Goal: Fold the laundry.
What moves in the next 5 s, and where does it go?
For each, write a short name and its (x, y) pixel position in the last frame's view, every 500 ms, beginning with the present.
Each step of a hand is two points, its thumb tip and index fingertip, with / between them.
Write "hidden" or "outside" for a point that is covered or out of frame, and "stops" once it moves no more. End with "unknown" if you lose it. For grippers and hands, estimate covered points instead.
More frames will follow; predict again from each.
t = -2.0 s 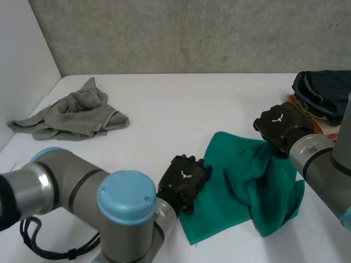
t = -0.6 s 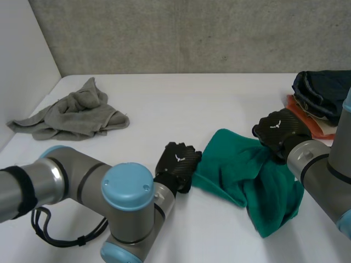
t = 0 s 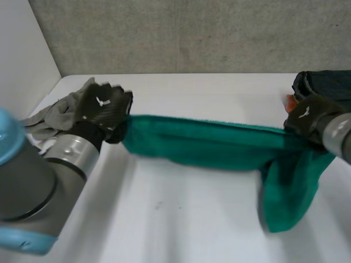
green towel: (241, 159) (212, 58) (213, 95) (219, 138) (218, 138) (217, 136) (215, 132) (212, 129) (207, 91) (200, 30) (196, 143)
left robot hand: (122, 137)/(130, 112) (113, 58)/(117, 37) (111, 92)/(116, 69) (110, 128)/(117, 103) (109, 126)/(116, 100) (102, 124)/(110, 98) (87, 117)/(94, 92) (71, 111)/(78, 87) (68, 80)/(73, 58) (73, 32)/(75, 14) (94, 168)/(102, 145)
right robot hand: (304, 145)/(287, 130) (289, 79)/(275, 57) (288, 117)/(272, 83) (296, 172)/(276, 136) (306, 189)/(285, 157) (302, 185)/(284, 158) outside outside outside (321, 39)/(314, 16) (301, 160)/(288, 144)

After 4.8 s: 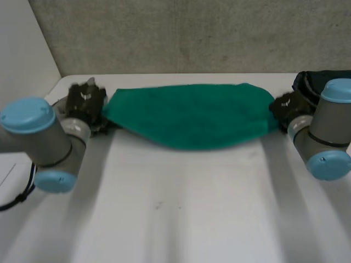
green towel: (192, 114) (203, 187) (208, 155) (218, 158) (227, 161) (237, 164) (219, 164) (204, 163) stops
left robot hand: (103, 125)/(105, 105) (80, 233)/(98, 205) (112, 130)/(120, 112) (113, 136)/(121, 106) (113, 142)/(123, 99) (113, 148)/(125, 93) (154, 161)/(172, 108) (183, 167)/(203, 119) (175, 155)/(188, 113) (170, 156)/(184, 112) (147, 154)/(155, 110)
right robot hand: (281, 127)/(271, 111) (332, 208)/(313, 194) (305, 140)/(296, 126) (313, 139)/(303, 123) (320, 137)/(311, 121) (328, 136)/(318, 118) (287, 166)/(271, 132) (255, 191)/(235, 146) (260, 192)/(243, 158) (264, 190)/(248, 159) (264, 181)/(250, 150)

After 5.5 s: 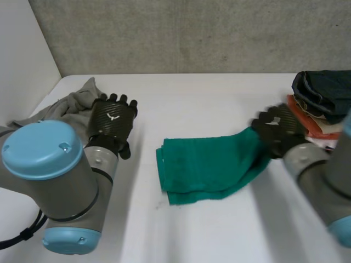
green towel: (211, 165) (195, 165) (195, 168) (195, 168) (194, 168) (193, 155) (256, 59) (307, 72) (337, 85) stops
left robot hand: (126, 157)/(134, 102) (154, 152)/(161, 97) (173, 168)/(181, 118) (172, 175)/(183, 125) (180, 154)/(198, 101) (180, 151)/(198, 98) (191, 125)/(212, 62) (212, 136)/(240, 69) (226, 136)/(258, 63) (167, 121)/(191, 55) (69, 118)/(80, 85)
right robot hand: (270, 155)/(253, 127) (204, 170)/(191, 131) (222, 172)/(209, 126) (218, 192)/(199, 149) (212, 205)/(189, 159) (214, 168)/(198, 136) (280, 52)/(268, 27) outside outside outside (263, 156)/(239, 106)

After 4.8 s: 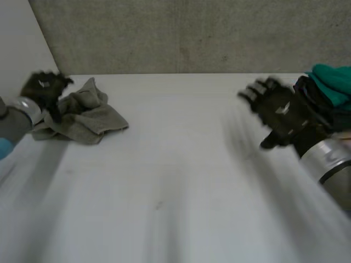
grey towel: (74, 116) (80, 112) (189, 140) (194, 159) (196, 154) (193, 152) (174, 159) (174, 160) (174, 159) (175, 158) (191, 147)
left robot hand: (58, 121)/(72, 82) (88, 112)/(93, 90) (163, 122)/(171, 96) (160, 140)/(175, 93) (162, 140)/(174, 105) (161, 136)/(169, 113) (147, 133)/(156, 111) (160, 183)/(177, 142) (183, 199)/(201, 167) (191, 194)/(209, 165) (164, 162)/(179, 136)
right robot hand: (263, 146)/(240, 94) (263, 174)/(237, 128) (270, 168)/(247, 121) (261, 165)/(246, 121) (252, 141)/(240, 111) (239, 124)/(228, 105) (216, 136)/(204, 116) (223, 145)/(214, 125) (227, 156)/(217, 136) (227, 161)/(218, 141) (255, 131)/(243, 109)

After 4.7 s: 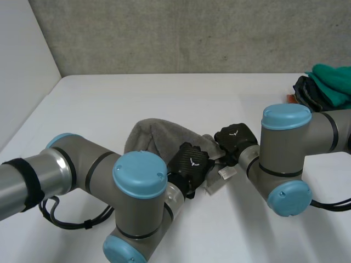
grey towel: (175, 158) (201, 139) (211, 149) (202, 144) (192, 139) (186, 136) (188, 135) (193, 118) (195, 103) (196, 111) (198, 120)
left robot hand: (195, 193)/(213, 164) (144, 141)/(156, 117) (118, 128)/(126, 110) (116, 143)/(127, 117) (115, 158)/(127, 125) (123, 178)/(138, 142) (133, 165)/(142, 143) (118, 127)/(125, 107) (85, 74)/(92, 47) (99, 102)/(107, 75) (112, 130)/(122, 104)
right robot hand: (227, 162)/(217, 142) (274, 109)/(260, 86) (291, 111)/(275, 92) (277, 129)/(262, 108) (262, 147)/(249, 125) (255, 159)/(241, 136) (255, 161)/(241, 137) (278, 118)/(262, 92) (321, 56)/(296, 26) (288, 98)/(266, 76) (256, 141)/(237, 125)

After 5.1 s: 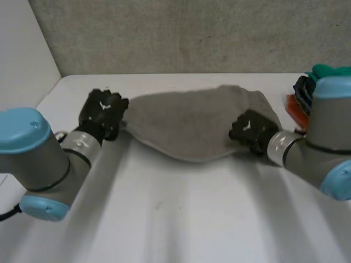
grey towel: (199, 122) (207, 127) (207, 125) (196, 121) (197, 158) (201, 164) (203, 157) (203, 157) (203, 157) (242, 164) (215, 160)
left robot hand: (115, 136)/(125, 110) (113, 121)/(121, 98) (111, 103)/(117, 84) (109, 106)/(115, 89) (90, 165)/(104, 141) (101, 158)/(113, 134) (116, 129)/(126, 93) (119, 140)/(132, 100) (120, 150)/(133, 104) (118, 154)/(131, 105) (106, 145)/(117, 93)
right robot hand: (250, 149)/(231, 135) (284, 171)/(262, 142) (295, 171)/(277, 141) (294, 146)/(283, 128) (317, 173)/(300, 154) (312, 159)/(297, 140) (304, 134)/(292, 110) (301, 145)/(288, 111) (308, 171)/(296, 142) outside (165, 164)/(146, 146)

